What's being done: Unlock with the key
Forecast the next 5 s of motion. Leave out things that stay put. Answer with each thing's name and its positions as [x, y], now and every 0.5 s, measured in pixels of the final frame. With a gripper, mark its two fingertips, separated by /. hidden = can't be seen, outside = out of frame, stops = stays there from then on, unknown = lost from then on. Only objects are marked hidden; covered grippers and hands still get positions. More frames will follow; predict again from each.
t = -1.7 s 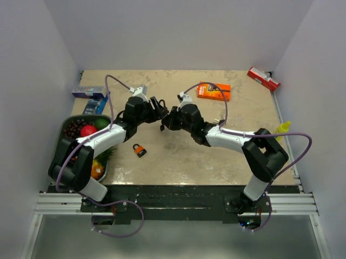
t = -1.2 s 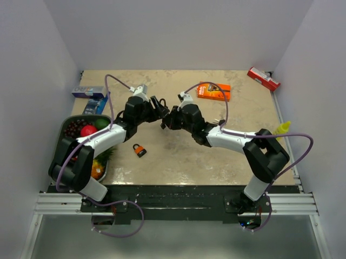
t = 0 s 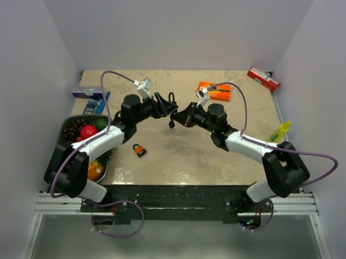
black padlock: [172, 104] [172, 108] [172, 113] [172, 117] [168, 125] [164, 127] [164, 128] [164, 128] [164, 128] [166, 130] [168, 133]
bunch of black-headed keys: [172, 124] [175, 124] [178, 124] [182, 124] [175, 137] [172, 139] [171, 140] hidden hidden hidden hidden
robot's left gripper: [171, 108]/[178, 108] [172, 105]/[180, 106] [173, 105]/[181, 106] [173, 115]/[180, 117] [172, 124]/[179, 127] [164, 126]/[170, 126] [166, 129]/[171, 130] [166, 130]/[172, 130] [166, 129]/[171, 130] [164, 128]/[173, 129] [160, 129]/[169, 127]
robot's right gripper: [173, 115]/[173, 115] [174, 112]/[174, 112] [175, 112]/[175, 112] [183, 118]/[190, 117] [188, 117]/[197, 112] [175, 139]/[184, 131] [165, 141]/[174, 134] [164, 136]/[170, 131] [164, 134]/[169, 131] [166, 132]/[170, 130] [166, 132]/[171, 130]

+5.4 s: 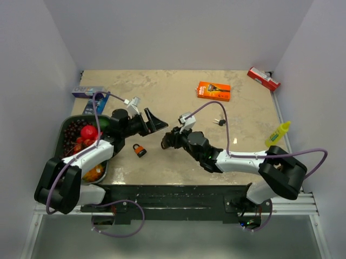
black padlock: [167, 141] [169, 142] [172, 146] [172, 147] [172, 147] [172, 147] [173, 146] [178, 145] [183, 137] [180, 138] [177, 138]
bunch of black-headed keys: hidden hidden hidden [191, 159] [190, 158] [191, 158] [191, 159] [191, 160] [190, 155] [187, 155] [184, 156]
robot's left gripper: [158, 128]/[167, 124] [151, 132]/[162, 129] [152, 142]/[165, 140] [148, 119]/[163, 121] [131, 113]/[148, 114] [129, 114]/[145, 114] [128, 115]/[145, 115] [130, 116]/[146, 116] [141, 119]/[154, 121] [144, 122]/[156, 125] [143, 124]/[156, 127]
robot's right gripper: [167, 133]/[170, 131] [173, 131]/[176, 130] [183, 141]/[186, 140] [181, 143]/[193, 141] [167, 141]/[177, 134] [161, 148]/[169, 139] [164, 144]/[168, 140] [171, 140]/[172, 140] [174, 127]/[175, 127] [173, 129]/[174, 129] [169, 130]/[169, 130]

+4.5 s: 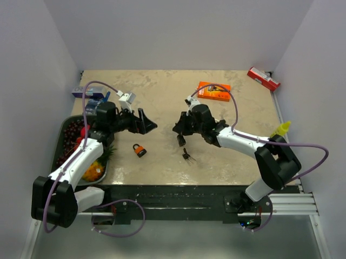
robot's left gripper: [145, 122]/[156, 125] [143, 124]/[156, 127] [143, 126]/[156, 128] [143, 126]/[156, 129] [144, 127]/[156, 129] [144, 127]/[156, 129] [144, 127]/[156, 130] [144, 127]/[157, 130] [140, 124]/[153, 126] [127, 115]/[143, 117] [126, 116]/[143, 117]
robot's right gripper: [174, 129]/[174, 129] [169, 130]/[169, 130] [169, 129]/[170, 129] [173, 130]/[178, 130] [181, 128]/[188, 127] [179, 130]/[180, 130] [178, 133]/[179, 133] [181, 133]/[182, 133] [178, 136]/[187, 133] [178, 143]/[188, 138] [175, 148]/[185, 142]

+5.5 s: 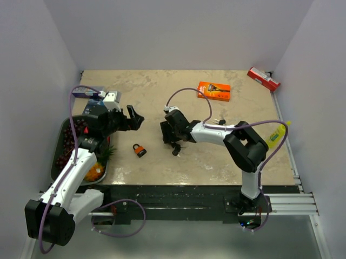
black padlock: [170, 135] [155, 124] [143, 115] stops
bunch of black-headed keys: [176, 149] [159, 138] [147, 129] stops
pair of small black-headed keys: [220, 122] [220, 122] [220, 122] [220, 122] [220, 122] [220, 122] [220, 122] [219, 121] [215, 124] stops
robot's right gripper: [164, 139]/[174, 136] [147, 123]/[157, 123] [137, 116]/[148, 116] [138, 112]/[152, 112] [203, 104]/[215, 107] [221, 115]/[231, 118] [219, 120]/[227, 122] [219, 120]/[222, 120] [218, 122]/[218, 122] [214, 123]/[214, 123] [212, 121]/[215, 122]

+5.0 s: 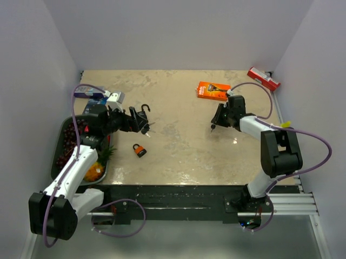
pair of small black-headed keys: [213, 125] [214, 125] [213, 125] [213, 125] [213, 125] [211, 126] [209, 126] [209, 126] [209, 128] [207, 130] [198, 131]
robot's right gripper: [212, 121]/[215, 122] [213, 120]/[219, 122] [212, 119]/[218, 121] [213, 118]/[218, 120] [212, 117]/[217, 118] [208, 118]/[213, 119] [200, 118]/[205, 119] [202, 120]/[208, 120] [204, 123]/[208, 122] [205, 125]/[205, 125] [199, 125]/[199, 125]

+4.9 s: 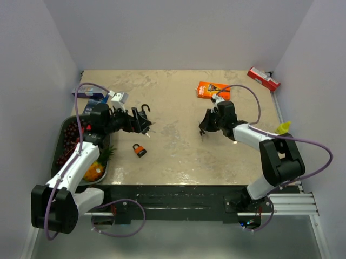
pair of small black-headed keys: [202, 131] [175, 134] [164, 138] [163, 139] [164, 141] [164, 141] [163, 143] [163, 143] [175, 129] [188, 126] [188, 128]
robot's left gripper: [138, 119]/[151, 122] [155, 125]/[162, 132] [157, 127]/[162, 132] [161, 130]/[161, 130] [162, 132]/[162, 132] [161, 133]/[162, 133] [161, 133]/[162, 133] [161, 133]/[161, 133] [147, 127]/[159, 130] [134, 140]/[150, 139] [133, 151]/[149, 149]
robot's right gripper: [200, 126]/[200, 126] [174, 129]/[174, 129] [160, 135]/[160, 135] [160, 135]/[160, 135] [158, 137]/[160, 133] [161, 139]/[163, 136] [162, 140]/[163, 138] [163, 140]/[163, 140] [178, 126]/[178, 126] [188, 124]/[188, 124] [190, 126]/[190, 126]

